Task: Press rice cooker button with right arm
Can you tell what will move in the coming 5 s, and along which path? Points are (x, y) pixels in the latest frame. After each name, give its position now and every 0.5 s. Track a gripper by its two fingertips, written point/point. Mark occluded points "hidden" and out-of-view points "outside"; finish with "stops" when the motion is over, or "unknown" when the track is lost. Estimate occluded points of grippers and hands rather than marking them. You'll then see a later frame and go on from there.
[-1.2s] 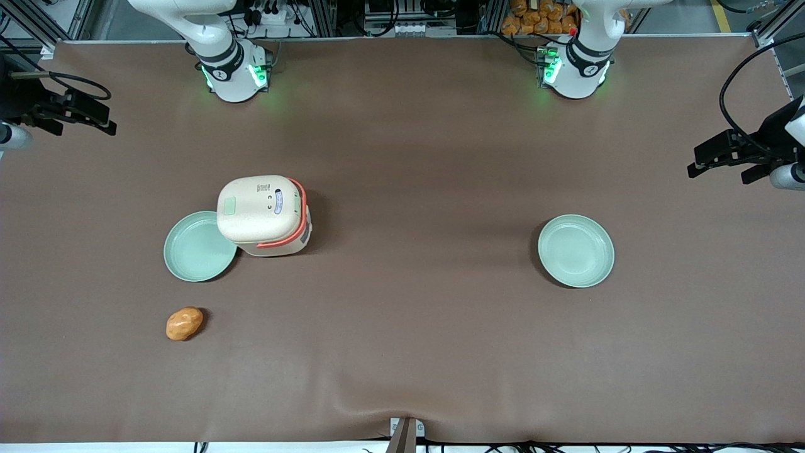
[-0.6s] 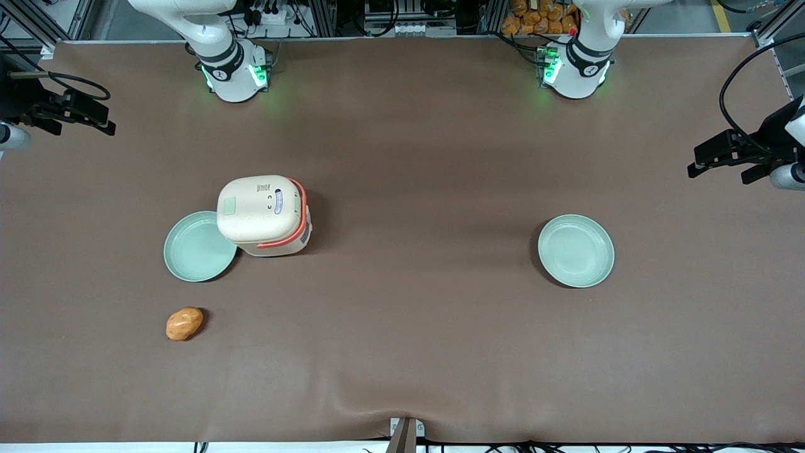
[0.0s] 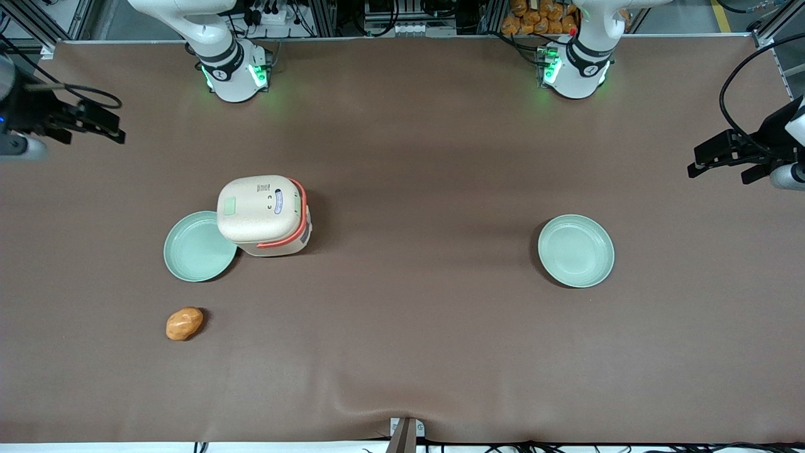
cream rice cooker lid: (259, 209) (259, 209) (259, 209) (259, 209) (259, 209) (259, 209) (261, 206) (270, 196) (277, 187) stops
gripper: (74, 140)/(122, 139) (128, 188)/(169, 184) (186, 190)/(190, 189) (215, 195)/(215, 195) (225, 198)/(225, 198) (229, 203)/(229, 203) (230, 203)/(230, 203) (215, 218)/(227, 216) (190, 232)/(232, 223) (220, 221)/(261, 211) (194, 202)/(241, 190)

